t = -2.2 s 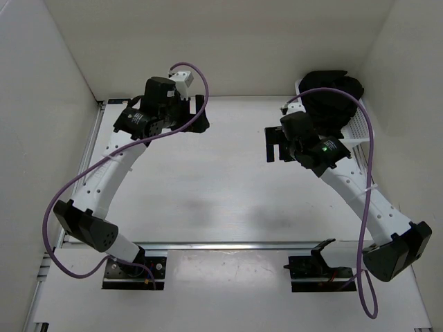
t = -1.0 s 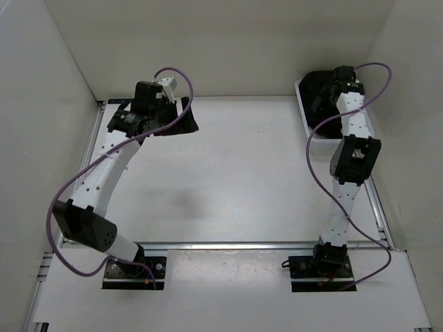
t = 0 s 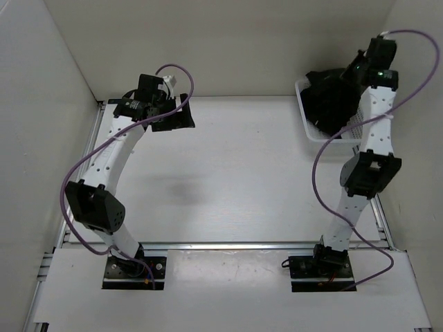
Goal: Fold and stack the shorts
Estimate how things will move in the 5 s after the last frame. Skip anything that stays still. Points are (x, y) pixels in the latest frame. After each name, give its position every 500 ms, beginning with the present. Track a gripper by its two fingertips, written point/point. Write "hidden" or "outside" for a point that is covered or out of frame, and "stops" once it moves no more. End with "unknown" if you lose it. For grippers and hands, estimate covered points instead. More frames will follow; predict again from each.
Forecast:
black shorts: (332, 100) (294, 130) (245, 173) (210, 203) (209, 193) (202, 157) (194, 135) (215, 179) stops
robot's left gripper: (173, 128)/(194, 125) (136, 132)/(158, 123) (140, 149)/(161, 140) (182, 193)/(202, 187) (196, 193)/(196, 193) (172, 103)/(172, 103) (173, 98)/(194, 90) (173, 182)/(193, 175) (178, 216)/(194, 205) (190, 210)/(190, 210) (178, 229)/(196, 215)
robot's right gripper: (342, 77)/(342, 77) (294, 57)/(294, 57) (254, 140)/(270, 141) (234, 202)/(253, 198) (228, 229)/(228, 229) (221, 127)/(221, 127) (251, 143)/(251, 143) (275, 171)/(275, 171) (282, 183)/(301, 190) (269, 183)/(279, 188) (269, 182)/(277, 185)

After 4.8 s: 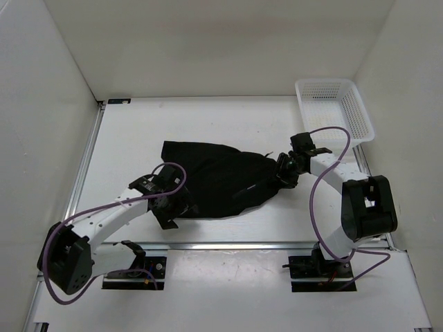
black shorts: (215, 179) (215, 179) (216, 179) (216, 179) (222, 170) (221, 160) (215, 183) (214, 186) (214, 186) (218, 182) (212, 124)
robot's left gripper: (178, 225)/(197, 211) (186, 216)/(188, 214) (183, 204)/(184, 203) (175, 225)/(192, 215) (175, 181)/(175, 181) (160, 132)/(160, 132) (167, 175)/(175, 172) (162, 214)/(179, 204) (169, 240)/(188, 229) (181, 220)/(181, 220) (160, 90)/(160, 90)
robot's right gripper: (268, 182)/(277, 186) (274, 182)/(274, 182) (277, 178)/(277, 178) (278, 179)/(278, 179) (278, 172)/(278, 172) (278, 145)/(278, 145) (282, 196)/(293, 200) (279, 198)/(294, 207) (275, 199)/(290, 209) (280, 206)/(286, 210) (279, 94)/(279, 94)

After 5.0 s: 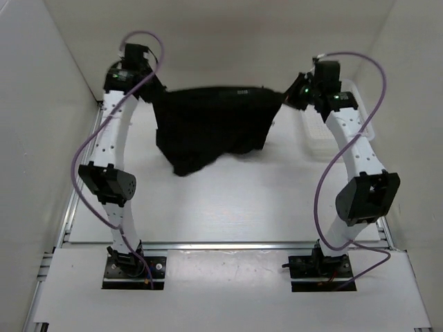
black shorts: (212, 123) (225, 143) (231, 152) (231, 152) (227, 134) (229, 121) (241, 171) (242, 176) (242, 176) (236, 177) (216, 178)
robot's left gripper: (164, 96)/(164, 96) (162, 172)/(173, 165) (163, 190)/(178, 181) (164, 199)/(176, 191) (171, 163)/(171, 163) (158, 125)/(158, 125) (160, 184)/(171, 178) (175, 197)/(187, 192) (183, 161)/(196, 157) (184, 166)/(184, 166) (150, 168)/(156, 165)
robot's right gripper: (278, 100)/(278, 100) (282, 178)/(297, 186) (282, 191)/(292, 198) (271, 183)/(287, 197) (268, 164)/(268, 164) (279, 122)/(279, 122) (283, 195)/(296, 203) (292, 199)/(299, 204) (290, 174)/(305, 183) (279, 179)/(282, 180) (252, 178)/(264, 180)

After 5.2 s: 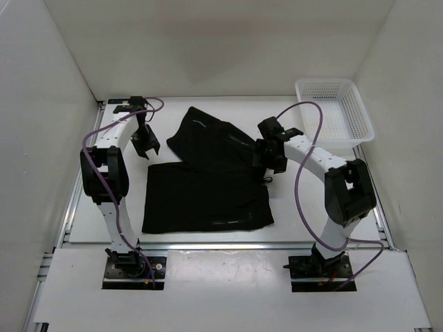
black shorts: (208, 178) (208, 178) (208, 178) (208, 176) (222, 163) (224, 163) stops
robot's left gripper: (149, 158)/(157, 154) (150, 174)/(157, 171) (163, 203)/(170, 198) (172, 198)/(177, 195) (188, 171)/(193, 169) (157, 190)/(171, 182) (162, 213)/(172, 207) (162, 209)/(169, 204) (157, 207)/(169, 199) (158, 203)/(171, 193) (167, 201)/(167, 201)
robot's right gripper: (257, 169)/(274, 172) (271, 178)/(289, 184) (263, 222)/(281, 231) (264, 215)/(264, 215) (278, 206)/(278, 206) (280, 208)/(280, 208) stops

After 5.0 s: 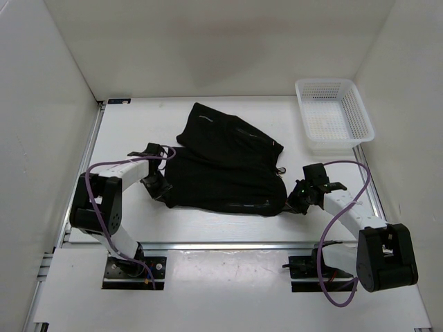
black shorts: (226, 163) (231, 169) (229, 168) (229, 155) (239, 151) (239, 150) (236, 152) (226, 164) (219, 192) stops
robot's left gripper: (167, 201)/(167, 201) (163, 190)/(163, 190) (157, 172)/(157, 172) (179, 113)/(179, 113) (176, 119)/(193, 111) (174, 161)/(192, 154) (187, 147)/(187, 147) (167, 173)/(167, 173) (146, 194)/(165, 181) (173, 180)/(173, 180) (174, 171)/(175, 171)
robot's right gripper: (282, 208)/(282, 208) (286, 214)/(286, 214) (293, 202)/(293, 202) (292, 163)/(292, 163) (286, 152)/(303, 163) (273, 170)/(290, 182) (273, 177)/(274, 178) (276, 187)/(277, 187) (280, 193)/(299, 198) (277, 186)/(277, 186) (272, 177)/(292, 181)

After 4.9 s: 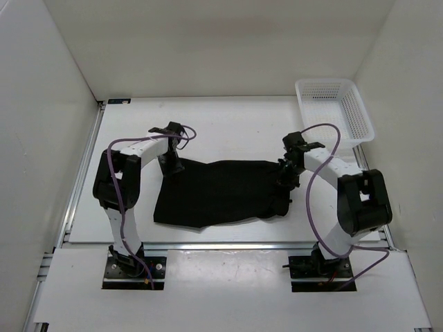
black shorts: (219, 192) (219, 192) (220, 191) (223, 189) (235, 181) (223, 184) (212, 186) stops
robot's left gripper: (174, 181)/(174, 181) (162, 166)/(165, 165) (155, 186)/(157, 186) (158, 184)/(159, 184) (172, 189)/(172, 189) (187, 186)/(187, 186) (187, 185)/(187, 185) (152, 177)/(162, 171) (178, 175)/(188, 172) (192, 174)/(199, 173) (184, 164)/(184, 164)
robot's right gripper: (276, 190)/(280, 192) (272, 191)/(293, 195) (273, 198)/(278, 199) (282, 187)/(283, 187) (286, 161)/(286, 161) (263, 160)/(264, 160) (217, 162)/(218, 161) (210, 171)/(227, 164) (231, 191)/(240, 189) (246, 194)/(258, 194) (251, 188)/(264, 189)

